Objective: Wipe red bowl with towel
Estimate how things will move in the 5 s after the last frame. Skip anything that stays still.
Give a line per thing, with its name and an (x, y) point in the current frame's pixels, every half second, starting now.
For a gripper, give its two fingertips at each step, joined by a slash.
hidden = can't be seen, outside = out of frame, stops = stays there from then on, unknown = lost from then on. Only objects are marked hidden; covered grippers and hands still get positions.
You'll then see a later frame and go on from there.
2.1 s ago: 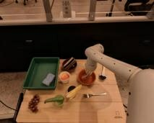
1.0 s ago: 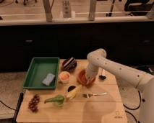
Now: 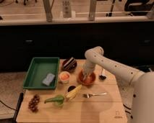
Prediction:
small gray towel: (85, 77) (83, 82) (92, 81) (90, 78) (83, 78) (88, 80) (92, 79) (90, 76) (88, 74) stops
robot's right gripper: (86, 77)/(85, 77) (84, 81)/(83, 81) (92, 80)/(92, 80) (91, 77)/(91, 77) (83, 78)/(82, 78) (86, 80)/(85, 80) (94, 79)/(93, 78) (89, 75)/(88, 75) stops

